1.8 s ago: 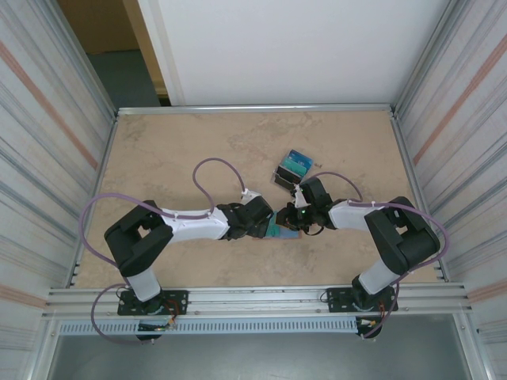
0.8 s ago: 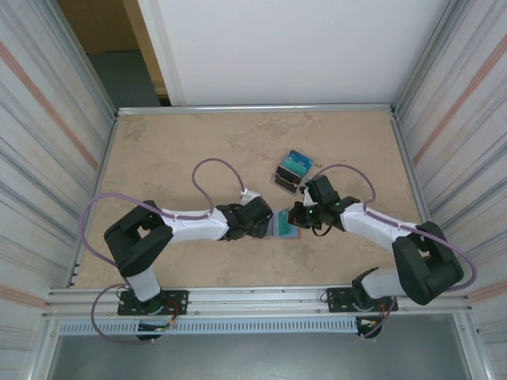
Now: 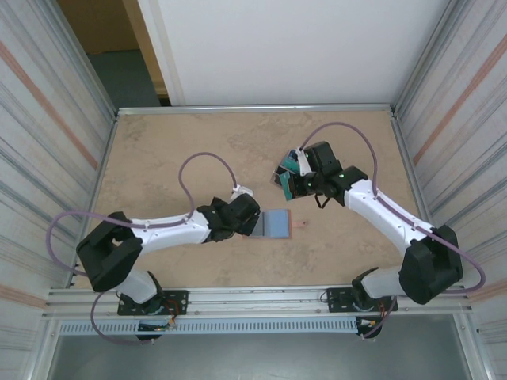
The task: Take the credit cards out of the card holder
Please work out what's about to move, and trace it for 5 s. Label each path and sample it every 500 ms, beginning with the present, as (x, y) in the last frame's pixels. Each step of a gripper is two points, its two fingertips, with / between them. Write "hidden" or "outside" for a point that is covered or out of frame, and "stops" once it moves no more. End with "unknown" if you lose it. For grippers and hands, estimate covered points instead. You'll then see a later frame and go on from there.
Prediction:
teal credit card: (287, 185) (291, 162) (291, 164) stops
robot's left gripper: (223, 202)/(249, 213) (215, 202)/(242, 211) (212, 202)/(240, 210) (212, 202)/(240, 210) (211, 201)/(239, 208) (205, 204)/(234, 210) (196, 209)/(225, 212) (180, 214)/(209, 212) (175, 216)/(203, 212) (174, 219)/(202, 214) (173, 221)/(201, 215)
robot's right gripper: (290, 182)/(291, 182) (297, 157)/(297, 157) (296, 159)/(296, 159) (294, 164)/(298, 160) (286, 168)/(307, 153) (297, 177)/(323, 165) (284, 191)/(308, 179) (257, 217)/(281, 204) (243, 223)/(265, 213) (248, 221)/(267, 215) (244, 225)/(260, 220)

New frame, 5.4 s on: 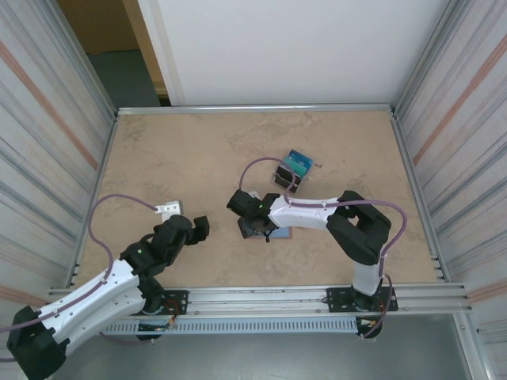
pink card holder with blue sleeves: (268, 224) (272, 223) (273, 223) (275, 224) (278, 224) (279, 224) (279, 224) (279, 224) (276, 226) (268, 231) (274, 229)
black credit card: hidden hidden hidden hidden hidden hidden hidden (267, 226) (263, 227) (256, 231) (262, 227)
robot's left gripper: (173, 221)/(201, 215) (173, 221)/(201, 216) (175, 220)/(202, 215) (181, 217)/(208, 212) (182, 213)/(209, 208) (179, 212)/(206, 207) (179, 213)/(206, 207) (179, 213)/(206, 208) (179, 213)/(206, 208) (182, 213)/(209, 208) (186, 209)/(213, 205)
robot's right gripper: (245, 227)/(261, 221) (251, 224)/(263, 220) (251, 225)/(262, 222) (257, 223)/(264, 222) (259, 225)/(268, 223) (259, 227)/(268, 225) (256, 230)/(266, 227) (257, 230)/(266, 228) (263, 227)/(267, 227) (251, 233)/(255, 232) (262, 228)/(267, 227)

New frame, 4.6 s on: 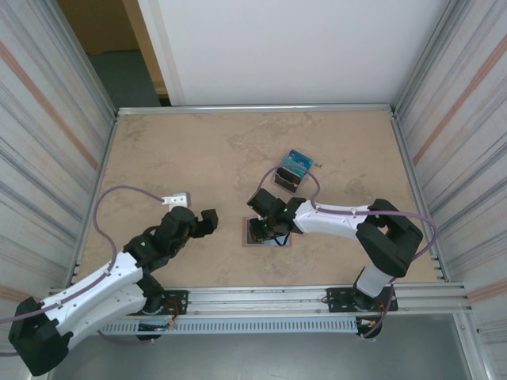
pink card holder with blue sleeves: (267, 232) (275, 228) (277, 226) stops
black credit card: (255, 231) (263, 227) (265, 226) stops
robot's left gripper: (183, 213)/(210, 208) (186, 208)/(213, 205) (189, 207)/(216, 204) (214, 209)/(241, 215) (237, 212)/(259, 220) (252, 216)/(263, 219) (259, 223)/(266, 225) (255, 224)/(265, 226) (249, 220)/(260, 223) stops
robot's right gripper: (252, 233)/(256, 232) (265, 227)/(270, 227) (281, 226)/(290, 226) (290, 222)/(305, 224) (284, 213)/(302, 216) (284, 214)/(300, 217) (282, 217)/(290, 218) (277, 219)/(282, 220) (276, 222)/(278, 223) stops

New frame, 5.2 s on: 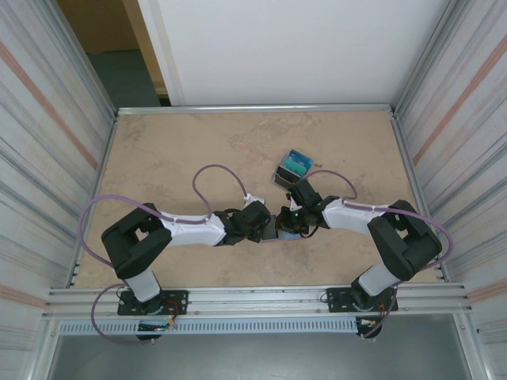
black credit card: (268, 227) (266, 227) (266, 227) (265, 227) (270, 226) (277, 226) (280, 226) (283, 226) (282, 222) (282, 221) (284, 217)
robot's left gripper: (250, 219)/(261, 223) (251, 220)/(259, 223) (251, 220)/(259, 222) (250, 220)/(257, 222) (249, 219)/(257, 222) (249, 219)/(257, 222) (248, 214)/(267, 222) (251, 214)/(270, 224) (252, 215)/(271, 224) (253, 215)/(271, 224) (247, 214)/(265, 222)
robot's right gripper: (275, 225)/(278, 226) (273, 225)/(275, 226) (272, 226)/(274, 227) (271, 225)/(271, 226) (274, 226)/(274, 226) (284, 225)/(284, 225) (286, 226)/(286, 226) (289, 225)/(289, 225) (287, 220)/(287, 220) stops

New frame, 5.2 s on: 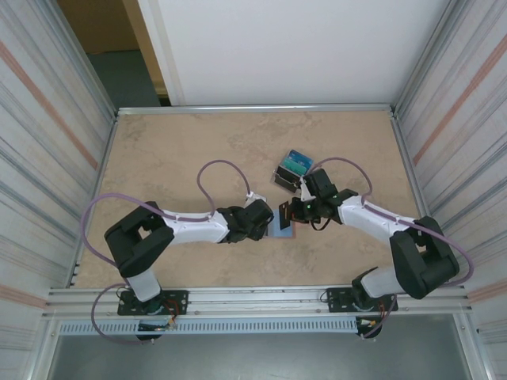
black credit card: (284, 215) (288, 181) (288, 173) (288, 171) (288, 174) stops
robot's left gripper: (242, 213)/(261, 221) (236, 205)/(261, 215) (221, 206)/(249, 214) (218, 206)/(246, 213) (217, 205)/(245, 212) (216, 205)/(245, 212) (201, 209)/(230, 210) (185, 218)/(214, 213) stops
robot's right gripper: (286, 214)/(286, 214) (290, 180)/(291, 180) (291, 166)/(292, 166) (292, 168)/(292, 168) (289, 174)/(291, 172) (286, 175)/(294, 169) (275, 189)/(286, 184) (251, 221)/(262, 216) (245, 228)/(258, 222) stops

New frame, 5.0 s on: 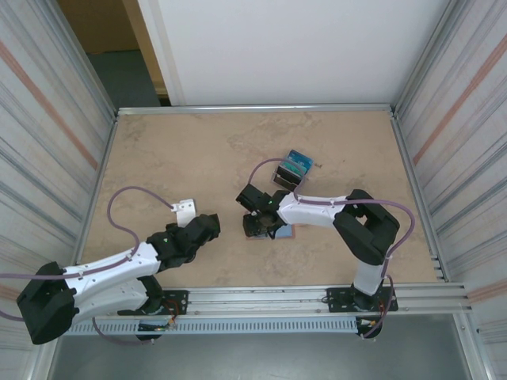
pink card holder with blue sleeves: (269, 224) (269, 225) (268, 227) (273, 227) (283, 224) (287, 223) (288, 222) (290, 222) (273, 226) stops
dark gray credit card: hidden hidden (256, 228) (262, 229) (272, 226) (275, 224) (277, 224) (279, 223) (263, 227) stops
robot's left gripper: (182, 220)/(210, 213) (182, 219)/(211, 213) (186, 214)/(215, 210) (188, 212)/(217, 208) (188, 211)/(218, 207) (189, 210)/(218, 207) (190, 210)/(219, 207) (191, 209)/(221, 206) (224, 210)/(252, 218) (233, 217)/(259, 227) (230, 218)/(256, 227)
robot's right gripper: (248, 228)/(258, 226) (252, 227)/(257, 225) (248, 233)/(251, 232) (254, 231)/(261, 229) (265, 226)/(272, 224) (279, 222)/(286, 220) (296, 219)/(296, 219) (287, 219)/(287, 219) (272, 222)/(272, 222) (272, 225)/(272, 225) (277, 224)/(281, 224)

